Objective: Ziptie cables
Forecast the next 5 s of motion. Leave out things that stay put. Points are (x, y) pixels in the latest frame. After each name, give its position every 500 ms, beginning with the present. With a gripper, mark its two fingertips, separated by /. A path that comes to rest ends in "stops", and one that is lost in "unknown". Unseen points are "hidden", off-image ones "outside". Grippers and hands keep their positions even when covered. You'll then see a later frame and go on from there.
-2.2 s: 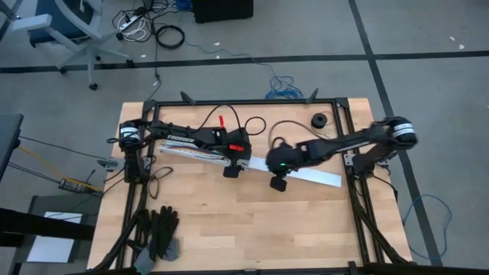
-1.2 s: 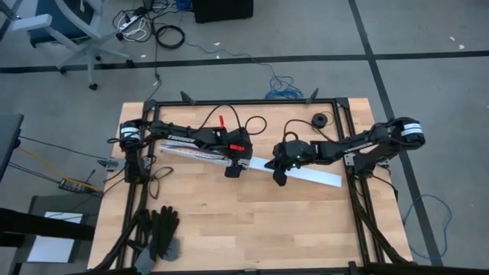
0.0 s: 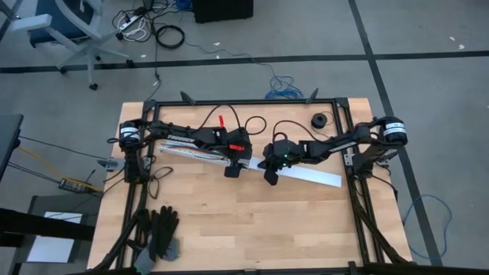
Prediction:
robot's right gripper: (258, 166)/(258, 166) (256, 165)/(256, 165) (255, 164)/(255, 164) (256, 165)/(256, 165) (257, 163)/(257, 163) (262, 167)/(262, 167) (260, 166)/(260, 166) (270, 170)/(272, 166) (269, 173)/(271, 162) (269, 175)/(271, 165) (269, 173)/(270, 169)

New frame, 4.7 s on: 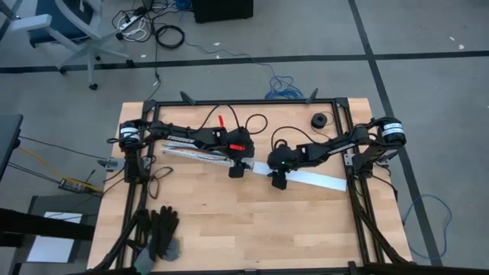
white duct cover strip: (300, 176) (298, 181) (298, 181) (298, 181) (298, 181) (298, 181) (298, 181) (298, 181) (296, 193) (270, 195) (243, 195)
robot's left gripper: (252, 157)/(250, 167) (251, 157)/(251, 167) (253, 156)/(252, 166) (255, 148)/(256, 159) (267, 160)/(267, 171) (271, 159)/(270, 170) (284, 165)/(283, 175) (288, 173)/(288, 183) (288, 188)/(289, 198) (257, 192)/(259, 203) (223, 195)/(225, 205)
robot's right gripper: (270, 175)/(272, 166) (268, 171)/(268, 171) (265, 167)/(265, 166) (270, 166)/(270, 165) (280, 165)/(280, 164) (295, 170)/(295, 169) (302, 168)/(303, 167) (302, 169)/(303, 168) (302, 170)/(302, 169) (303, 174)/(303, 173) (301, 174)/(301, 173)

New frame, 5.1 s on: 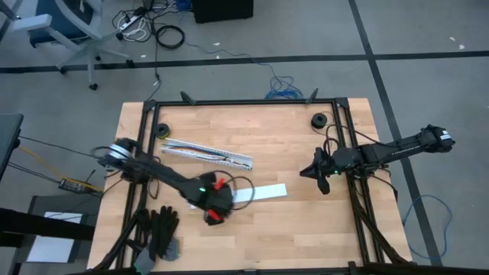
white duct cover strip: (238, 196) (238, 196) (238, 196) (241, 199) (238, 200) (235, 199) (232, 198) (230, 197) stops
slotted cable duct with wires: (208, 154) (208, 154) (208, 154) (208, 154) (208, 154) (211, 156) (216, 158) (220, 160) stops
black zip tie: (225, 158) (225, 158) (225, 158) (225, 158) (225, 158) hidden hidden hidden hidden (228, 186) (228, 187)
robot's left gripper: (218, 195)/(220, 204) (235, 188)/(236, 197) (244, 189)/(244, 197) (242, 195)/(242, 201) (236, 197)/(236, 199) (234, 196)/(234, 197) (229, 192)/(229, 193) (226, 193)/(226, 200) (221, 195)/(221, 204) (210, 178)/(211, 187) (213, 184)/(214, 193)
robot's right gripper: (300, 174)/(300, 173) (288, 169)/(288, 168) (263, 163)/(263, 163) (249, 167)/(249, 167) (244, 165)/(244, 165) (253, 174)/(253, 174) (259, 170)/(259, 170) (268, 163)/(268, 163) (263, 159)/(263, 158) (257, 161)/(258, 155) (250, 163)/(250, 157)

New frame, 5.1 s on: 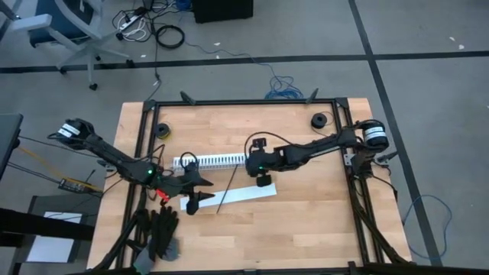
white duct cover strip: (228, 196) (228, 196) (228, 196) (228, 196) (228, 197) (228, 198) (228, 199) (228, 199) (228, 199) (228, 211) (227, 220)
slotted cable duct with wires: (219, 161) (221, 159) (227, 155) (246, 149) (248, 162) (232, 184) (230, 185) (229, 185) (227, 179) (232, 177) (237, 177)
black zip tie: (228, 187) (231, 184) (245, 144) (272, 134) (272, 146) (248, 162) (244, 159) (243, 158) (244, 154) (256, 166) (266, 176)
robot's left gripper: (214, 186)/(214, 194) (212, 186)/(213, 195) (212, 186)/(213, 195) (213, 182)/(214, 191) (214, 180)/(215, 189) (214, 180)/(216, 190) (209, 193)/(210, 202) (203, 195)/(204, 201) (199, 189)/(199, 190) (212, 170)/(212, 170) (230, 164)/(230, 164)
robot's right gripper: (250, 163)/(250, 157) (253, 157)/(253, 153) (255, 152)/(255, 152) (279, 149)/(279, 149) (264, 176)/(265, 175) (260, 183)/(263, 180) (262, 170)/(263, 167) (261, 159)/(261, 159) (263, 165)/(263, 165) (264, 184)/(264, 184) (257, 196)/(257, 196)

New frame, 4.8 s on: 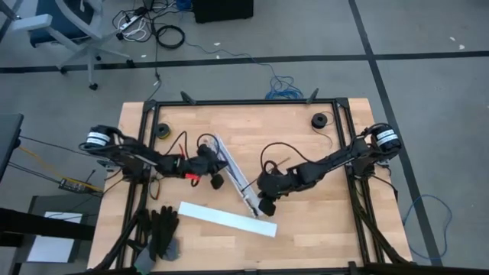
white duct cover strip: (228, 219) (227, 222) (227, 222) (226, 226) stops
slotted cable duct with wires: (237, 176) (238, 177) (239, 177) (245, 178) (261, 185) stops
black zip tie: (265, 175) (266, 178) (266, 178) (266, 185) (266, 214) (262, 215) stops
robot's left gripper: (227, 164)/(227, 164) (229, 162)/(229, 162) (214, 166)/(214, 166) (238, 163)/(238, 163) (254, 166)/(254, 166) (238, 157)/(238, 157) (224, 182)/(224, 182) (229, 186)/(229, 189) (228, 177)/(228, 187) (223, 172)/(223, 180) (224, 171)/(225, 180)
robot's right gripper: (258, 196)/(258, 196) (257, 195)/(257, 195) (258, 196)/(258, 196) (250, 200)/(250, 200) (248, 198)/(248, 198) (248, 190)/(248, 190) (244, 186)/(244, 186) (245, 190)/(245, 188) (244, 186)/(242, 177) (243, 186)/(242, 182) (247, 189)/(246, 186)

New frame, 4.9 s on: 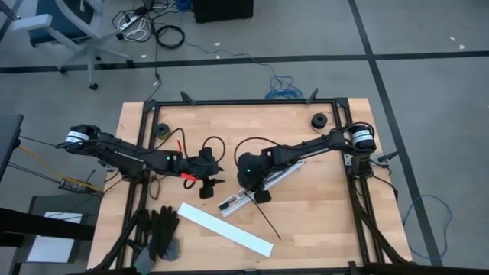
slotted cable duct with wires: (261, 184) (269, 182) (279, 176) (290, 163) stops
black zip tie: (262, 215) (259, 207) (264, 196) (286, 187) stops
robot's left gripper: (224, 171)/(224, 180) (225, 172)/(225, 180) (225, 173)/(225, 182) (229, 169)/(230, 178) (233, 160)/(235, 168) (232, 161)/(234, 170) (234, 172)/(235, 181) (242, 186)/(241, 195) (244, 200)/(244, 210) (251, 217)/(250, 231) (248, 231)/(246, 244)
robot's right gripper: (247, 191)/(246, 188) (258, 179)/(258, 179) (268, 173)/(268, 173) (280, 161)/(280, 161) (283, 164)/(283, 164) (284, 163)/(282, 159) (281, 154)/(280, 148) (289, 186)/(288, 181) (295, 210)/(295, 205) (292, 224)/(292, 220) (288, 234)/(287, 229)

